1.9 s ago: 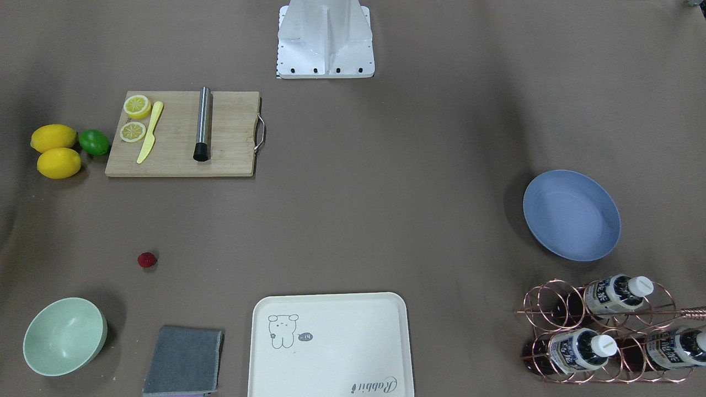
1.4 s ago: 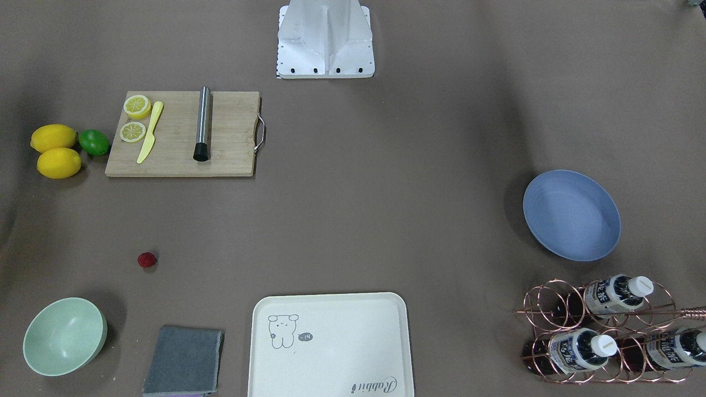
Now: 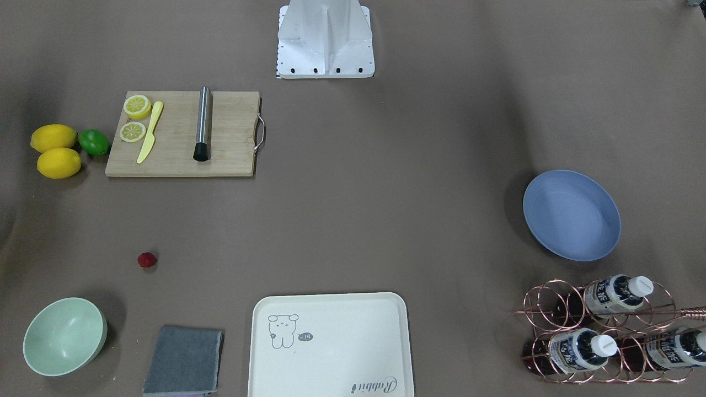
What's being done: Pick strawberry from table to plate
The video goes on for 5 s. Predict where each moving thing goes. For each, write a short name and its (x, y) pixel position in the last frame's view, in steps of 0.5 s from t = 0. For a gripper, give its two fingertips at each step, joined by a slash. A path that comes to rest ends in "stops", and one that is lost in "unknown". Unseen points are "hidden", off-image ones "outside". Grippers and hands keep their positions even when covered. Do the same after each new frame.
blue plate: (571, 215) (571, 215) (571, 215) (571, 215) (571, 215) (571, 215) (570, 214) (569, 213) (567, 211) (526, 208) (477, 204)
robot's left gripper: outside outside outside outside/(673, 165) (657, 196)/(621, 191) (634, 206)/(602, 203) (636, 211)/(606, 209) (626, 210)/(605, 209) (613, 210)/(611, 210) (597, 204)/(595, 204) (529, 194)/(528, 194)
robot's right gripper: outside outside outside outside outside outside outside outside outside (9, 186)/outside (99, 207)/(53, 208)

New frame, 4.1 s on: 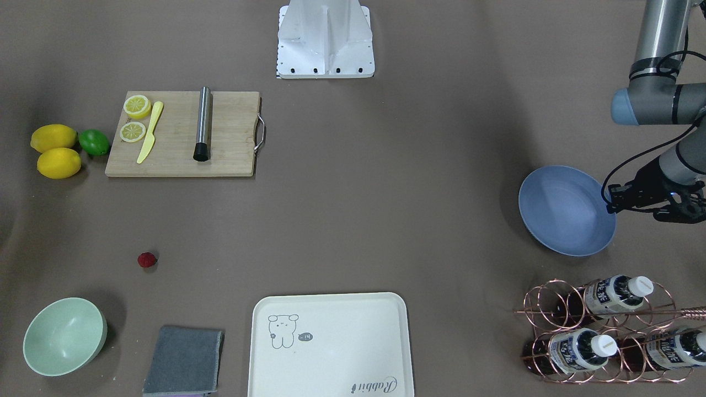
blue plate: (567, 211) (519, 207) (469, 203) (407, 189) (356, 178) (349, 174) stops
small red strawberry: (147, 260) (147, 260) (147, 260) (147, 260) (147, 260) (147, 260) (179, 253) (257, 226) (304, 197) (338, 177) (343, 177)
robot's left gripper: (611, 209)/(610, 209) (593, 203)/(591, 203) (517, 192)/(515, 192) (437, 176)/(436, 176) (403, 164)/(402, 164) (394, 158)/(392, 158) (408, 157)/(383, 159) (467, 181)/(431, 182) (511, 201)/(474, 202) (517, 200)/(480, 201) (522, 196)/(485, 198)
robot's right gripper: outside (23, 188)/outside (109, 211)/(63, 213) (162, 241)/(122, 244) (167, 249)/(136, 252) (165, 255)/(146, 257) (193, 254)/(179, 256) (290, 218)/(277, 218) (340, 180)/(327, 181) (346, 175)/(332, 176) (343, 182)/(305, 182)

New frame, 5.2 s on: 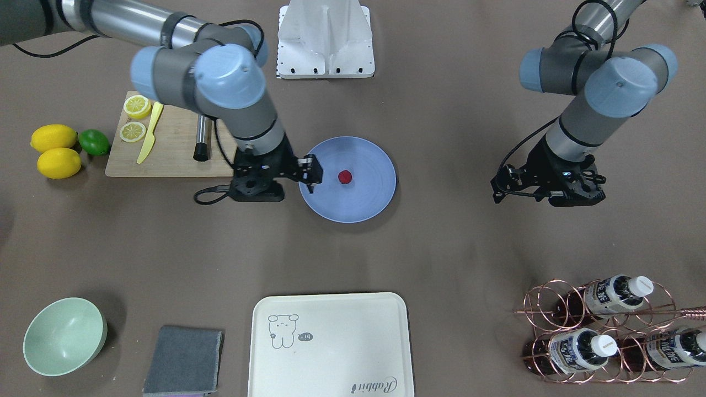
robot's left gripper: (534, 197)/(496, 199) (613, 197)/(572, 195) (683, 183)/(640, 177) (696, 178)/(653, 171) outside/(671, 164) outside/(697, 140) outside outside outside outside outside
robot's right gripper: (315, 190)/(274, 190) (127, 232)/(79, 237) outside outside outside outside outside outside outside outside outside

